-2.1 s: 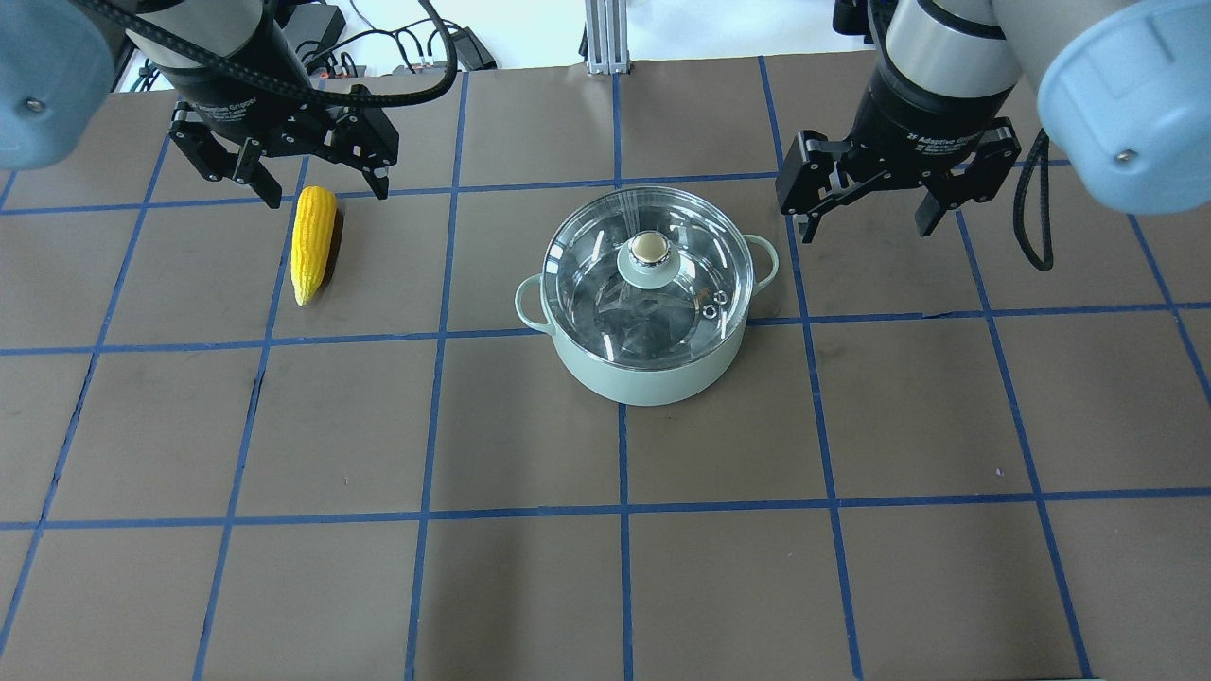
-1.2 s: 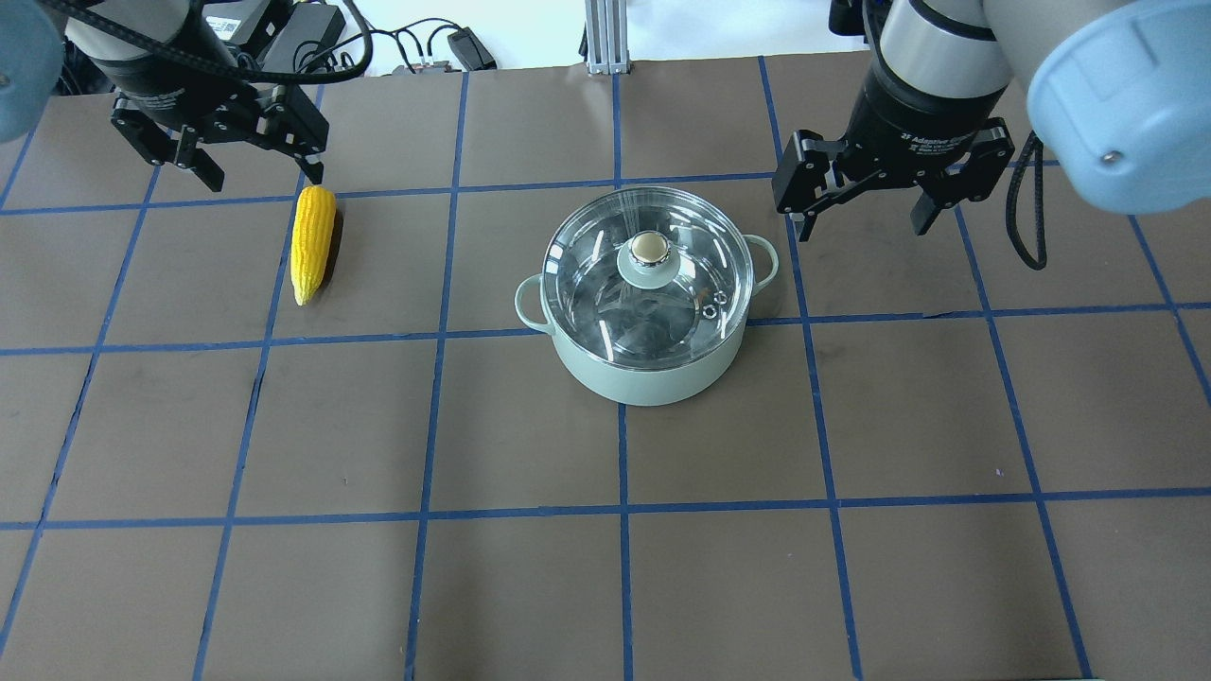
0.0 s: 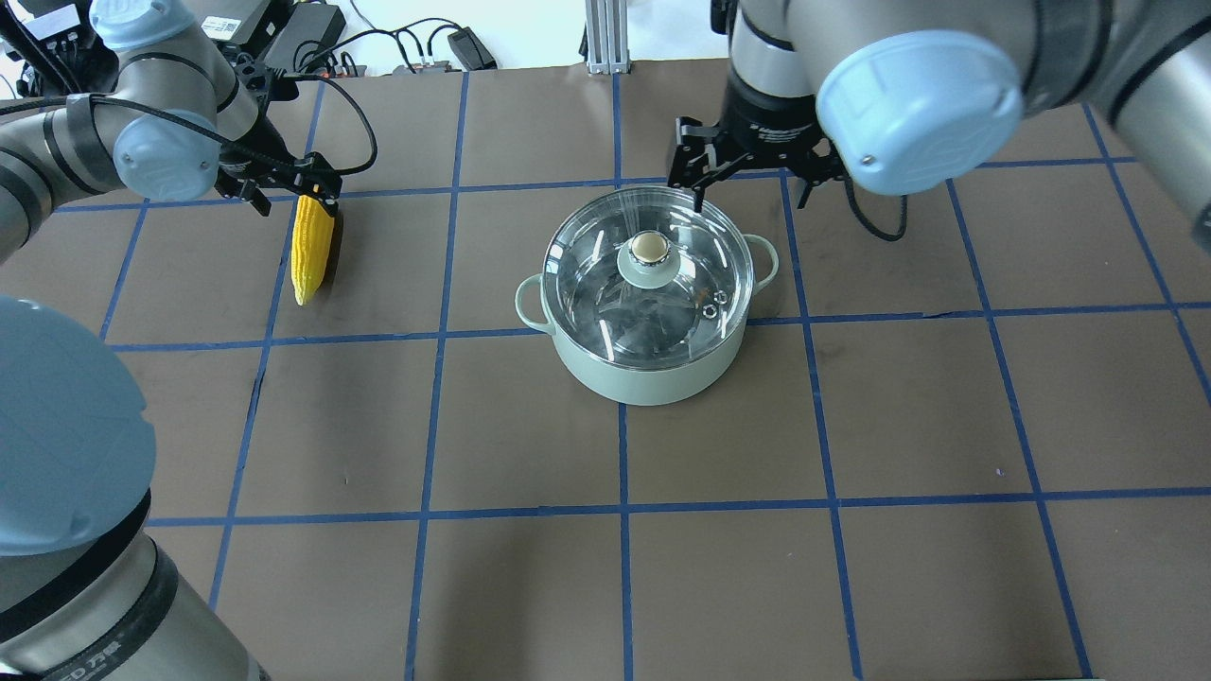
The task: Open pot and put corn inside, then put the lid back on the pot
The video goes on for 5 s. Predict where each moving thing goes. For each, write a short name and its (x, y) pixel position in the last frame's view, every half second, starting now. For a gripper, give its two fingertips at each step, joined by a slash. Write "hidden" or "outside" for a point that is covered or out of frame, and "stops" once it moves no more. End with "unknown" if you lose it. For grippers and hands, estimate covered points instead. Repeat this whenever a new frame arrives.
yellow corn cob: (312, 244) (312, 244) (312, 244) (312, 244) (308, 241) (314, 230) (330, 216) (436, 224) (564, 259) (621, 286) (646, 301)
glass pot lid with knob: (647, 278) (647, 278) (647, 278) (647, 278) (647, 278) (681, 257) (735, 223) (869, 202) (932, 222) (943, 236) (946, 236)
robot's left gripper: (270, 209)/(332, 209) (287, 222)/(344, 228) (288, 229)/(344, 235) (289, 234)/(334, 239) (295, 232)/(321, 235) (267, 211)/(289, 212) (290, 199)/(314, 199) (425, 209)/(452, 207) (550, 236)/(576, 234) (611, 260)/(636, 261) (633, 277)/(658, 279)
robot's right gripper: (701, 207)/(793, 204) (627, 232)/(707, 235) (618, 239)/(696, 244) (612, 243)/(686, 248) (619, 248)/(678, 252) (628, 248)/(669, 251) (661, 198)/(707, 201) (856, 159)/(911, 164) (910, 179)/(966, 185) (918, 189)/(975, 194) (920, 189)/(977, 194)

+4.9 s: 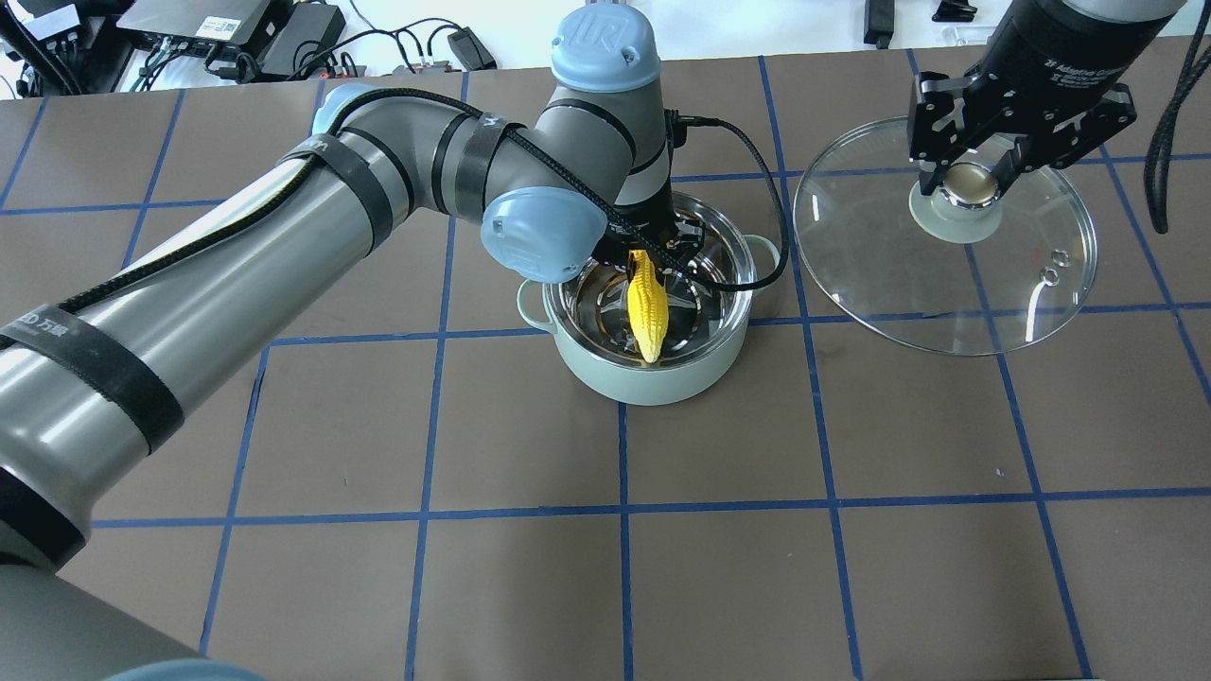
glass pot lid with knob: (946, 236) (946, 235) (945, 234) (915, 231) (727, 240) (657, 257) (658, 259) (657, 272) stops
robot's left gripper: (634, 276)/(657, 277) (607, 267)/(668, 274) (545, 242)/(622, 252) (387, 199)/(469, 207) (261, 172)/(353, 179) (254, 180)/(349, 183) (252, 180)/(348, 183) (253, 181)/(348, 184) (255, 183)/(350, 186) stops
robot's right gripper: (920, 189)/(977, 193) (920, 189)/(978, 192) (920, 188)/(977, 192) (892, 184)/(948, 188) (690, 205)/(739, 207) (619, 224)/(662, 227) (638, 220)/(680, 226) (638, 239)/(678, 245) (629, 249)/(670, 255) (627, 241)/(668, 247) (626, 236)/(667, 242)

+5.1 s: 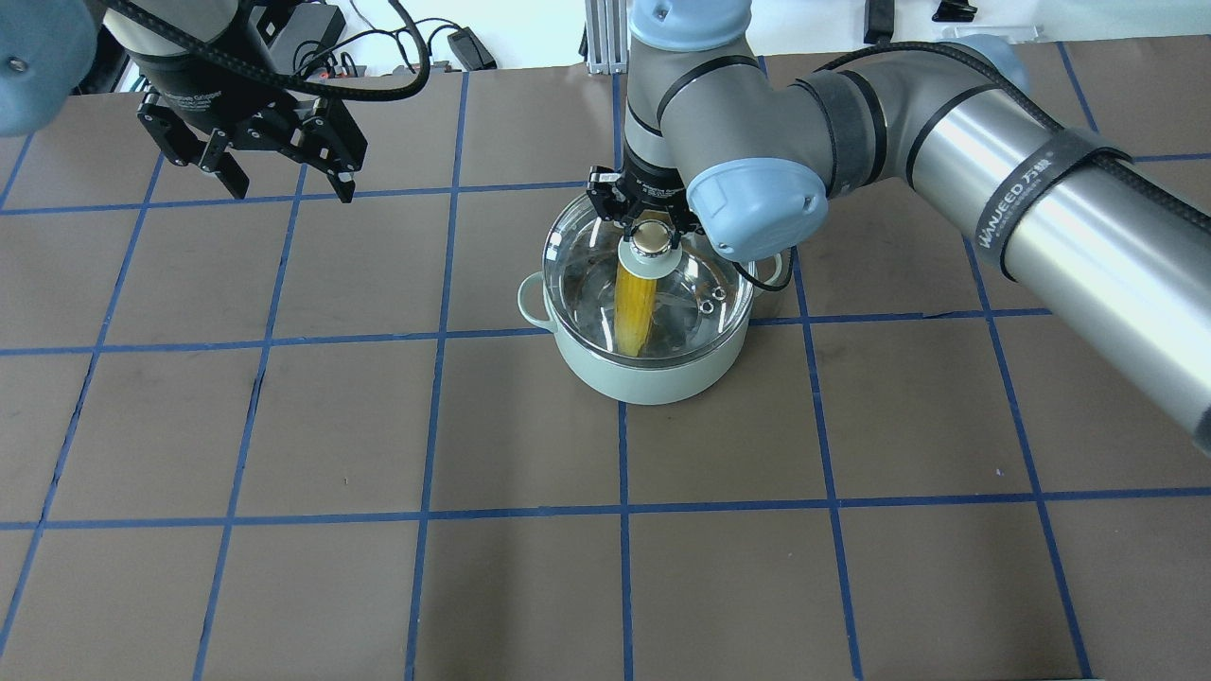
robot's left gripper: (249, 192)/(346, 195) (249, 193)/(346, 196) (252, 194)/(348, 198) (255, 196)/(350, 199) (256, 197)/(351, 200) (254, 196)/(349, 199) (254, 199)/(350, 201) (257, 200)/(352, 202) (239, 200)/(336, 205) (229, 199)/(327, 206) (227, 203)/(327, 204)
robot's right gripper: (627, 237)/(667, 243) (628, 240)/(668, 246) (629, 244)/(669, 250) (629, 246)/(669, 252) (622, 238)/(689, 246) (657, 200)/(743, 212) (796, 213)/(903, 221) (843, 216)/(956, 224) stops

